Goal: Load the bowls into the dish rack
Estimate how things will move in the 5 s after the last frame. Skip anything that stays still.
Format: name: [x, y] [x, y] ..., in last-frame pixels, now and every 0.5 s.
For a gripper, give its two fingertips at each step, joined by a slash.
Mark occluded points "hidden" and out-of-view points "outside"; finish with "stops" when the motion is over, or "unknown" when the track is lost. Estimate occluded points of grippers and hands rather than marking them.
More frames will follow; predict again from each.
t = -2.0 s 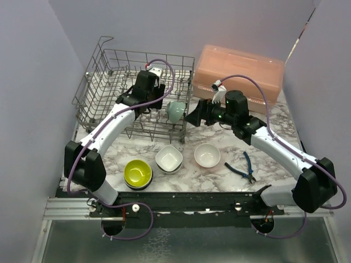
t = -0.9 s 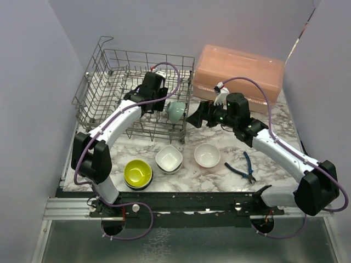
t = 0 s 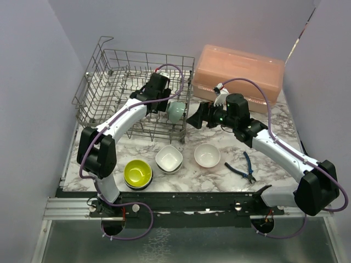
robot's left gripper: [150, 103]/[161, 106] [147, 103]/[164, 108] [148, 101]/[164, 106] [149, 101]/[164, 105] [149, 95]/[168, 100] [158, 90]/[176, 98] [160, 87]/[177, 96] [161, 88]/[178, 97] [164, 90]/[181, 99] stops
robot's right gripper: [187, 120]/[200, 118] [187, 121]/[200, 118] [187, 121]/[201, 119] [187, 122]/[201, 119] [192, 131]/[206, 128] [205, 144]/[221, 143] [208, 155]/[223, 157] [210, 155]/[219, 156] [215, 148]/[219, 148] [214, 149]/[219, 149] [215, 149]/[215, 149]

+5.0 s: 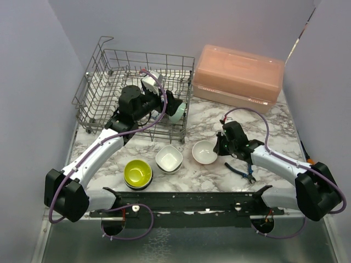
orange bowl with white interior: [205, 152] [206, 143] [210, 124] [207, 121] [211, 125] [212, 120] [212, 115] [208, 113] [207, 113] [187, 96] [163, 89]
robot's left gripper: [166, 91]/[182, 100] [169, 92]/[185, 100] [183, 100]/[195, 105] [193, 101]/[200, 106] [194, 98]/[199, 106] [200, 105]/[203, 112] [198, 107]/[203, 112] [203, 114]/[206, 118] [202, 113]/[205, 117] [182, 96]/[187, 98] [159, 92]/[169, 94]
robot's right gripper: [215, 149]/[215, 149] [216, 140]/[217, 140] [221, 120]/[221, 120] [218, 114]/[219, 114] [223, 117]/[223, 117] [224, 114]/[224, 114] [223, 109]/[224, 109] [218, 107]/[219, 107] [216, 107]/[217, 107] [200, 112]/[213, 107] [187, 115]/[200, 114]

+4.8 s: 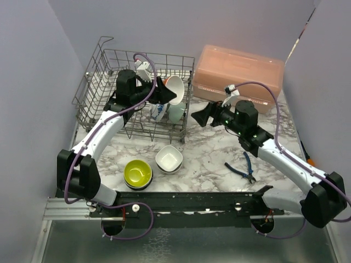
orange bowl with white interior: [173, 90] [148, 89] hidden hidden hidden hidden [141, 101] [142, 102] [142, 103] [143, 105] [143, 107]
robot's left gripper: [168, 93]/[176, 95] [145, 92]/[157, 93] [133, 92]/[146, 94] [132, 92]/[145, 94] [134, 95]/[147, 97] [136, 96]/[149, 98] [136, 98]/[148, 101] [134, 100]/[147, 103] [135, 101]/[147, 105] [135, 104]/[147, 108] [135, 105]/[148, 108]
robot's right gripper: [192, 114]/[205, 111] [182, 120]/[192, 120] [183, 124]/[185, 124] [186, 124]/[188, 124] [191, 124]/[192, 123] [191, 125]/[203, 122] [192, 126]/[205, 122] [191, 127]/[204, 123] stops

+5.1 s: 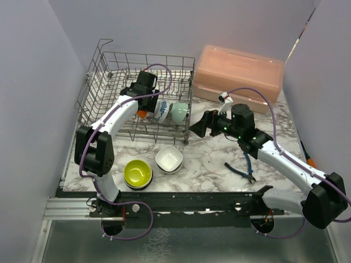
robot's left gripper: [134, 104]/[149, 108] [133, 104]/[149, 108] [137, 105]/[149, 108] [138, 106]/[149, 110] [135, 102]/[152, 106] [133, 91]/[153, 95] [137, 84]/[157, 90] stops
robot's right gripper: [190, 127]/[203, 124] [190, 127]/[203, 124] [190, 127]/[203, 124] [190, 127]/[203, 124] [190, 127]/[203, 124] [192, 135]/[205, 130] [190, 146]/[200, 141] [183, 153]/[193, 147] [180, 158]/[188, 153] [178, 155]/[180, 153] [181, 152]/[181, 152]

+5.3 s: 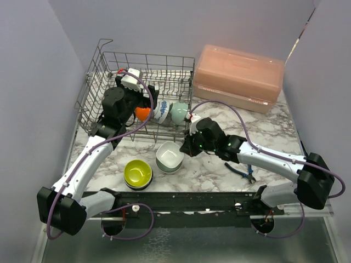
square bowl with white interior: [170, 155] [178, 141] [186, 127] [195, 115] [202, 111] [205, 107] [205, 106] [203, 104] [198, 102] [201, 103] [203, 106]
robot's left gripper: [139, 84]/[159, 91] [145, 86]/[164, 92] [151, 85]/[169, 90] [172, 92]/[184, 95] [184, 97]/[192, 100] [193, 105]/[200, 108] [196, 109]/[202, 112] [198, 111]/[201, 112] [194, 108]/[194, 108] [194, 108]/[194, 108] [194, 109]/[200, 112]
robot's right gripper: [181, 149]/[181, 149] [181, 143]/[181, 143] [192, 129]/[192, 129] [206, 116]/[206, 116] [213, 112]/[214, 112] [216, 110]/[216, 110] [216, 109]/[216, 109] [216, 107]/[216, 107] [206, 106]/[214, 107] [202, 105]/[209, 105] [208, 109]/[208, 109]

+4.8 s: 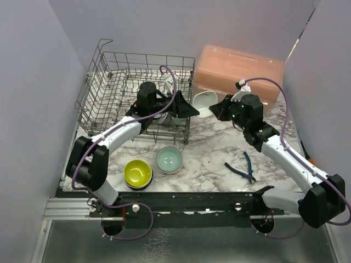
square bowl with white interior: [205, 104] [200, 108] [199, 106] [197, 106] [197, 106] [181, 97] [155, 84] hidden hidden hidden [106, 103]
robot's left gripper: [195, 110]/[199, 112] [194, 109]/[200, 112] [193, 110]/[198, 111] [191, 107]/[197, 110] [190, 108]/[195, 110] [176, 100]/[181, 101] [141, 87]/[150, 87] [115, 91]/[125, 91] [99, 99]/[109, 99] [97, 104]/[106, 105] [99, 109]/[108, 110]
robot's right gripper: [211, 107]/[211, 107] [204, 112]/[204, 112] [203, 110]/[204, 110] [202, 110]/[202, 110] [200, 109]/[203, 110] [196, 110]/[208, 111] [198, 117]/[211, 117] [202, 121]/[217, 120] [203, 125]/[218, 124] [203, 127]/[219, 126] [203, 128]/[218, 127]

